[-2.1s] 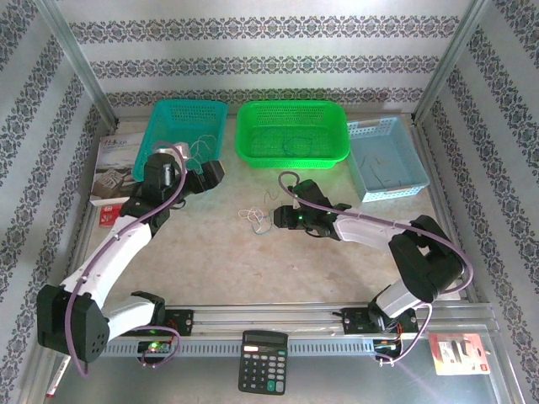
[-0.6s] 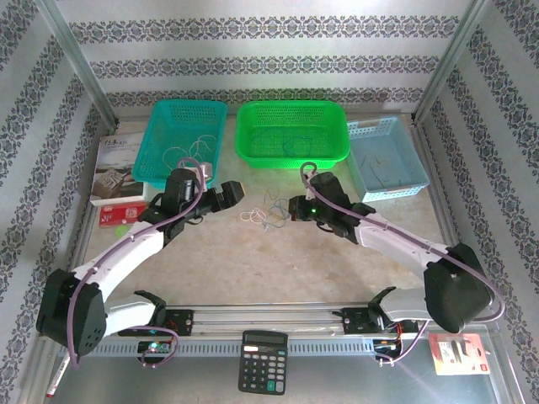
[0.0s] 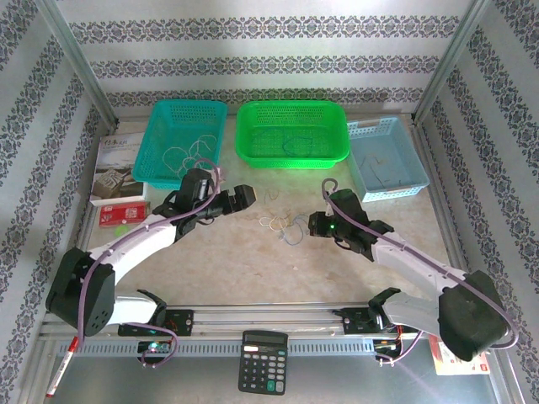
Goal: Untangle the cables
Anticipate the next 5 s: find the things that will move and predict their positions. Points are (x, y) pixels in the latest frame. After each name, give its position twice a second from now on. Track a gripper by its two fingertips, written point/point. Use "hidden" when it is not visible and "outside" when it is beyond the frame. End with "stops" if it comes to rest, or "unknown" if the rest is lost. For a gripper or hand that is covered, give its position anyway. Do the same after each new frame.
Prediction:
blue cable: (295, 230) (276, 194) (279, 194) (281, 193) (281, 193) (281, 193) (282, 192) (287, 183) (297, 179) stops
white cable: (273, 225) (273, 221) (275, 230) (275, 230) (275, 230) (275, 230) (274, 226) (270, 213) (280, 221) stops
robot's left gripper: (233, 202)/(255, 196) (237, 201)/(257, 195) (244, 195)/(259, 190) (259, 203)/(271, 200) (267, 203)/(275, 201) (270, 207)/(275, 206) (272, 201)/(272, 201) (273, 158)/(273, 158) stops
robot's right gripper: (310, 221)/(311, 221) (291, 189)/(291, 189) (291, 185)/(291, 185) (291, 184)/(291, 184) (291, 184)/(291, 184) (291, 184)/(291, 184) (295, 189)/(296, 189) (293, 200)/(300, 201) (297, 195)/(312, 195) (313, 197)/(330, 201) (320, 189)/(338, 191)

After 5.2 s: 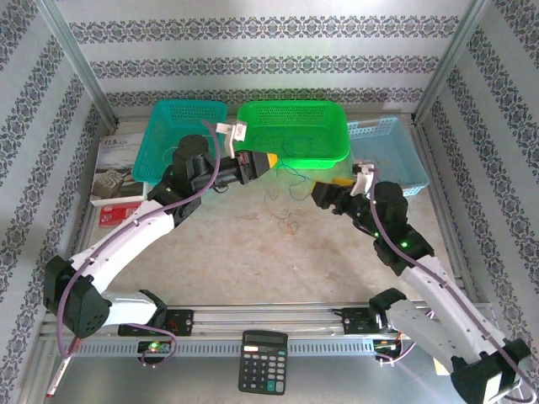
blue cable: (295, 178) (293, 171) (292, 161) (294, 138) (290, 119) (274, 127) (275, 140) stops
robot's left gripper: (276, 158)/(276, 158) (278, 158)/(278, 158) (278, 135)/(278, 135) (283, 105)/(283, 105) (276, 75)/(276, 75) (279, 77)/(281, 76) (271, 97)/(289, 93) (246, 127)/(266, 125) (217, 174)/(239, 170) (210, 175)/(232, 170) (210, 177)/(232, 171)
robot's right gripper: (314, 182)/(332, 181) (277, 168)/(291, 163) (288, 183)/(293, 183) (292, 198)/(300, 198) (304, 195)/(319, 196) (306, 199)/(322, 201) (306, 196)/(322, 198) (299, 187)/(316, 190) (278, 188)/(294, 188) (274, 186)/(286, 186) (276, 188)/(284, 187)

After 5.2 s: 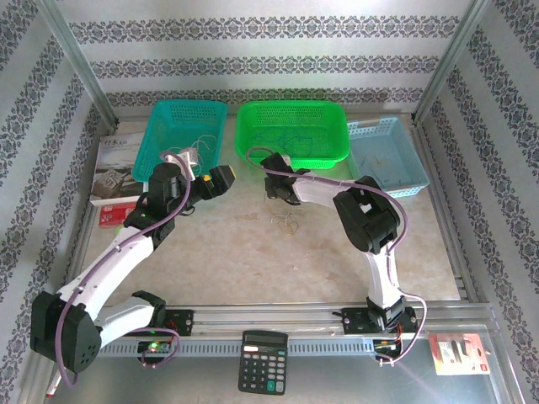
thin yellow cable: (272, 200) (272, 198) (273, 195) (277, 191) (280, 187) (298, 168) hidden hidden hidden hidden hidden
robot's left gripper: (210, 177)/(232, 171) (209, 175)/(231, 169) (222, 187)/(242, 187) (252, 184)/(268, 193) (270, 184)/(279, 190) (276, 188)/(276, 188) (272, 186)/(278, 190) (260, 179)/(277, 188) (242, 169)/(263, 178) (229, 172)/(253, 177) (234, 177)/(260, 182)
robot's right gripper: (276, 187)/(281, 187) (276, 185)/(276, 185) (277, 161)/(278, 161) (278, 156)/(278, 156) (275, 157)/(276, 157) (302, 136)/(303, 136) (362, 118)/(362, 118) (401, 136)/(402, 137) (374, 132)/(387, 139) (312, 167)/(328, 170) (306, 195)/(321, 200)

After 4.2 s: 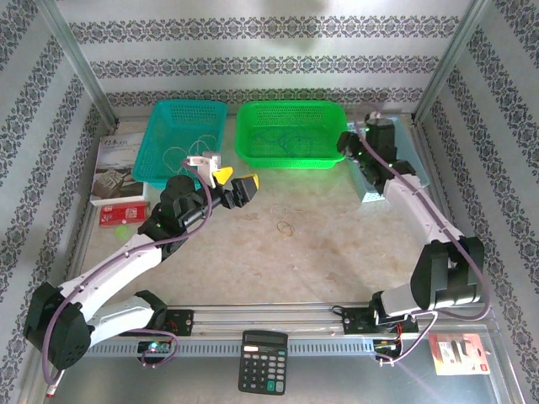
white cable: (285, 212) (285, 212) (285, 212) (285, 212) hidden hidden hidden (288, 212) (287, 195) (285, 184) (288, 181)
robot's left gripper: (233, 170)/(256, 177) (226, 176)/(252, 180) (244, 181)/(270, 188) (282, 192)/(302, 209) (291, 200)/(305, 218) (295, 205)/(308, 222) (301, 209)/(308, 218) (307, 211)/(307, 211) (306, 180)/(306, 180) (301, 160)/(301, 160) (303, 156)/(303, 156)
robot's right gripper: (345, 139)/(360, 144) (306, 180)/(321, 184) (313, 196)/(328, 202) (338, 192)/(351, 201) (340, 196)/(354, 204) (340, 196)/(354, 204) (339, 196)/(353, 204) (339, 195)/(352, 204) (329, 191)/(343, 199) (312, 187)/(326, 191) (302, 182)/(315, 183)

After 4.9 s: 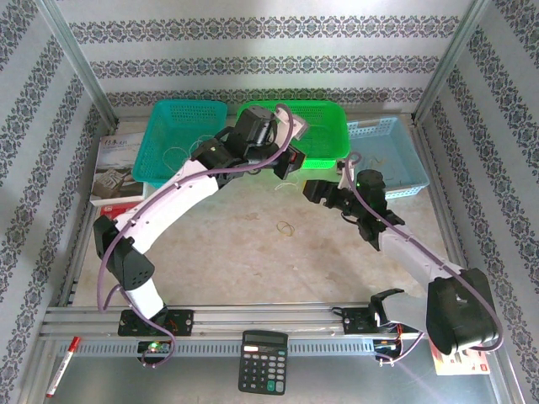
white cable: (287, 182) (289, 177) (292, 173) (294, 168) (289, 156) (273, 140) (263, 136) (224, 132) (183, 131) (182, 138) (181, 151)
robot's left gripper: (303, 157)/(303, 157) (299, 150)/(299, 150) (303, 144)/(303, 144) (305, 143)/(305, 143) (274, 117)/(274, 117) (228, 89)/(228, 89) (212, 85)/(212, 85) (203, 83)/(203, 83) (167, 64)/(167, 64) (167, 75)/(167, 75) (176, 103)/(176, 103)
robot's right gripper: (303, 183)/(317, 185) (299, 176)/(311, 176) (295, 168)/(306, 167) (296, 161)/(301, 161) (309, 174)/(309, 174) (319, 183)/(319, 184) (327, 185)/(328, 185) (301, 182)/(309, 185) (285, 185)/(297, 187) (288, 195)/(302, 196) (283, 215)/(299, 213)

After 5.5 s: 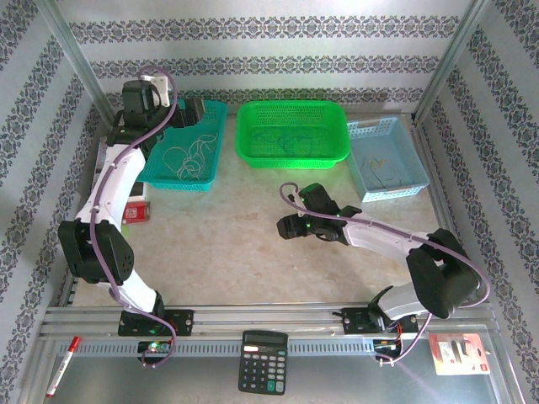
coiled yellow cable: hidden (286, 228) (284, 228) (283, 211) (282, 194) (282, 188) (281, 188) (283, 178) (288, 161) (290, 163) (291, 164)
robot's left gripper: (169, 106)/(198, 105) (185, 122)/(210, 117) (209, 146)/(233, 142) (219, 169)/(241, 165) (250, 175)/(263, 170) (268, 174)/(277, 170) (277, 176)/(281, 174) (288, 158)/(288, 158) (289, 144)/(289, 144) (291, 150)/(291, 150) (293, 149)/(293, 149)
robot's right gripper: (281, 227)/(299, 222) (284, 233)/(300, 226) (283, 229)/(283, 229) (284, 205)/(284, 205) (285, 191)/(285, 191) (284, 190)/(284, 190) (283, 190)/(283, 190) (280, 189)/(283, 189) (290, 197)/(294, 197) (307, 178)/(317, 182) (306, 164)/(312, 171)

